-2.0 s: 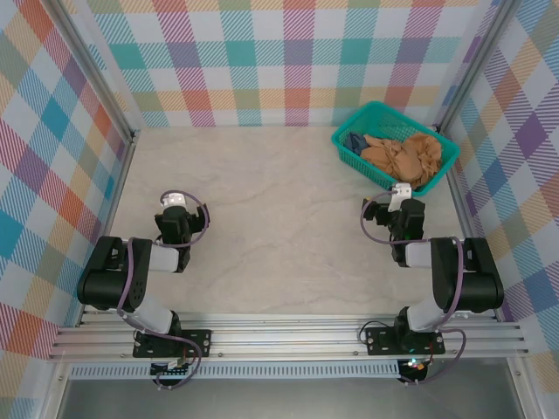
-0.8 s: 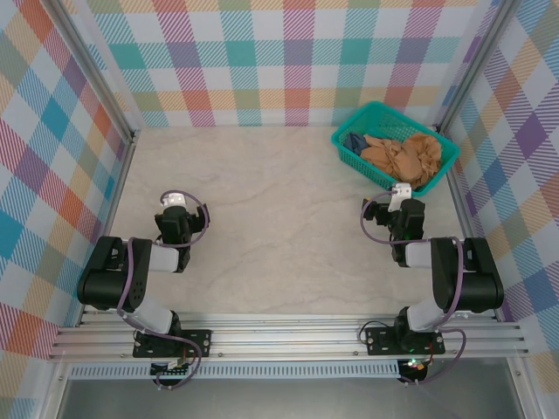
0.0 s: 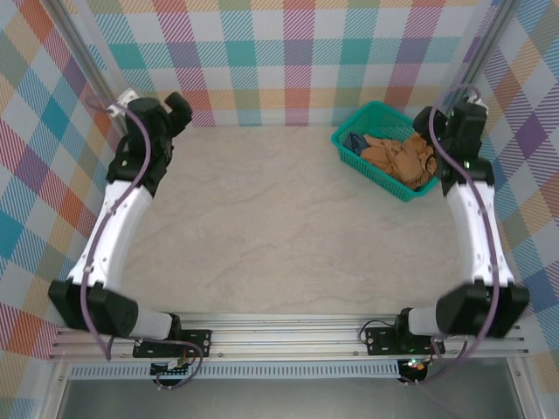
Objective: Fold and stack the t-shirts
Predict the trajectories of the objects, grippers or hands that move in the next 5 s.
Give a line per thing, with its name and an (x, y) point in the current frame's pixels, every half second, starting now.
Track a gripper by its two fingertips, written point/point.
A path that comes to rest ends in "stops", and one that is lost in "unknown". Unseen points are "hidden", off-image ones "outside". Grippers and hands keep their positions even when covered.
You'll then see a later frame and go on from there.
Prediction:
brown printed t-shirt: (407, 158) (407, 158) (408, 156) (402, 139) (342, 125) (267, 219) (301, 153) (312, 204) (313, 225) stops
robot's left gripper: (150, 126)/(177, 103) (241, 156)/(263, 144) (248, 160)/(270, 150) (244, 153)/(267, 142) (207, 153)/(234, 140) (195, 179)/(221, 169) (213, 173)/(236, 161) (224, 197)/(243, 187) (264, 230)/(276, 222) (273, 237)/(286, 226) (284, 226)/(291, 220)
robot's right gripper: (426, 116)/(446, 132) (407, 147)/(419, 160) (405, 155)/(405, 155) (423, 104)/(423, 104) (337, 28)/(337, 28) (284, 149)/(284, 149) (299, 65)/(299, 65) (321, 214)/(321, 214) (325, 220)/(342, 225) (310, 207)/(317, 208) (325, 188)/(325, 188)

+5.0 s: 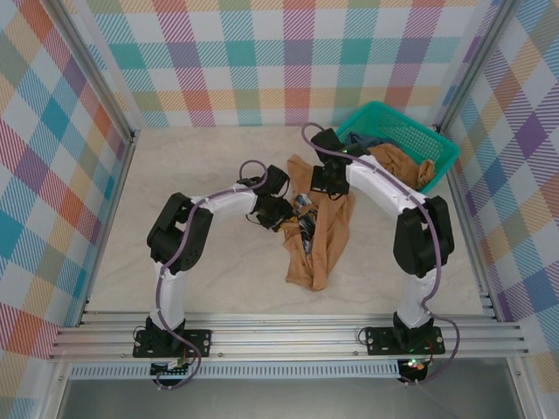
brown printed t-shirt: (316, 224) (296, 215) (275, 206) (258, 199) (257, 199) (257, 199) (257, 199) (257, 199) (255, 203) (251, 209) (249, 212)
teal plastic basket: (396, 149) (396, 149) (396, 149) (396, 149) (401, 149) (413, 148) stops
robot's left gripper: (284, 226)/(291, 220) (228, 198)/(228, 198) (186, 195)/(186, 195) (163, 198)/(171, 189) (184, 212)/(201, 196) (189, 232)/(206, 216) (203, 250)/(215, 237) (212, 242)/(214, 240) (212, 244)/(212, 244) (234, 276)/(243, 266) (202, 284)/(212, 275)
robot's right gripper: (325, 189)/(325, 189) (346, 183)/(346, 183) (341, 191)/(341, 191) (336, 203)/(350, 208) (332, 169)/(343, 174) (357, 164)/(367, 171) (344, 179)/(354, 186) (343, 209)/(353, 215) (351, 219)/(359, 224) (353, 225)/(353, 225) (355, 223)/(355, 223)

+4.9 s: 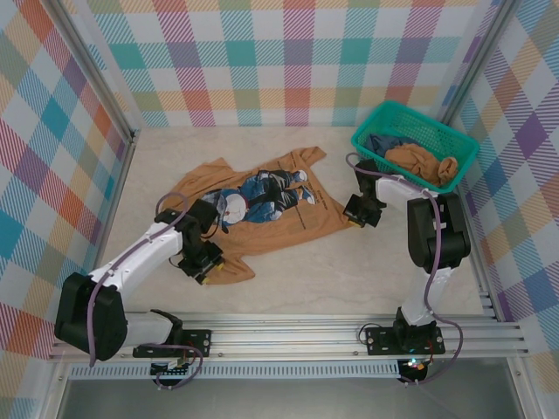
brown printed t-shirt: (249, 212) (249, 212) (247, 211) (242, 182) (244, 177) (248, 167) (242, 116) (242, 117) (252, 169) (260, 212) (257, 213)
robot's left gripper: (207, 278)/(217, 269) (204, 283)/(213, 277) (198, 259)/(198, 259) (162, 147)/(162, 147) (93, 88)/(93, 88) (168, 80)/(168, 80) (98, 12)/(98, 12) (205, 239)/(205, 239) (214, 279)/(214, 279) (209, 280)/(209, 280) (205, 243)/(211, 233)
robot's right gripper: (355, 223)/(355, 223) (354, 223)/(354, 223) (353, 215)/(353, 215) (349, 135)/(350, 135) (375, 100)/(375, 100) (332, 91)/(332, 91) (374, 39)/(374, 39) (341, 190)/(341, 190) (360, 238)/(360, 238) (369, 263)/(369, 263) (350, 223)/(357, 227)

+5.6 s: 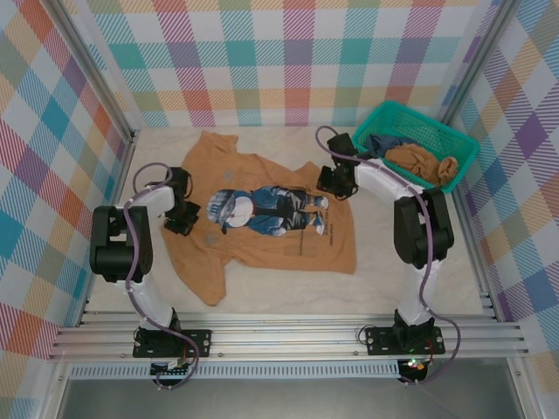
brown printed t-shirt: (253, 216) (246, 218) (238, 220) (232, 222) (235, 217) (237, 216) (239, 214) (251, 203) (264, 192) stops
robot's left gripper: (189, 230)/(191, 227) (170, 216)/(172, 213) (201, 205)/(203, 202) (198, 224)/(200, 222) (201, 223)/(203, 221) (181, 200)/(186, 193) (178, 223)/(184, 218) (212, 217)/(217, 212) (200, 231)/(209, 224) (218, 279)/(226, 274) (216, 273)/(216, 273)
robot's right gripper: (322, 188)/(329, 190) (294, 166)/(304, 168) (293, 173)/(301, 174) (304, 173)/(304, 173) (334, 167)/(334, 167) (320, 157)/(331, 160) (305, 228)/(316, 232) (327, 195)/(337, 199) (318, 195)/(332, 199) (325, 224)/(338, 229) (328, 226)/(341, 231)

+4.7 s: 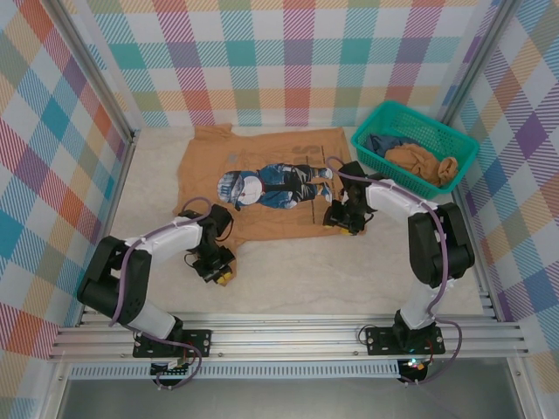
robot's left gripper: (223, 280)/(225, 279) (213, 267)/(217, 265) (219, 287)/(225, 283) (213, 270)/(214, 270) (194, 252)/(194, 252) (182, 240)/(188, 237) (205, 247)/(213, 247) (214, 253)/(222, 254) (220, 253)/(220, 253) (225, 261)/(226, 261) (242, 268)/(246, 266)
robot's right gripper: (328, 226)/(341, 231) (326, 227)/(339, 232) (306, 227)/(317, 232) (296, 234)/(306, 239) (300, 240)/(311, 245) (301, 240)/(311, 245) (291, 232)/(301, 236) (294, 237)/(303, 241) (293, 237)/(303, 241) (294, 237)/(304, 241) (297, 239)/(307, 243)

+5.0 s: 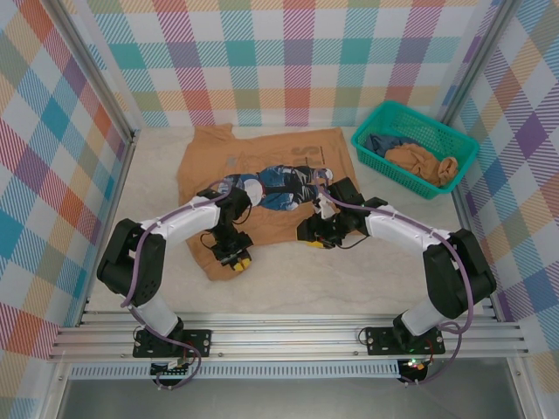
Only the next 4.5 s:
brown printed t-shirt: (261, 194) (261, 194) (261, 195) (261, 195) (261, 195) (258, 196) (248, 202) (249, 204) stops
robot's left gripper: (242, 268)/(245, 267) (214, 278)/(220, 275) (211, 285)/(215, 283) (216, 286)/(216, 286) (208, 259)/(217, 253) (192, 238)/(196, 233) (176, 244)/(180, 240) (178, 246)/(189, 236) (193, 312)/(203, 305) (201, 309)/(208, 302)
robot's right gripper: (297, 239)/(307, 243) (298, 241)/(308, 245) (298, 242)/(308, 246) (307, 240)/(318, 243) (344, 228)/(355, 232) (345, 226)/(355, 230) (333, 242)/(344, 245) (340, 245)/(353, 249) (329, 246)/(342, 252) (327, 252)/(339, 259)

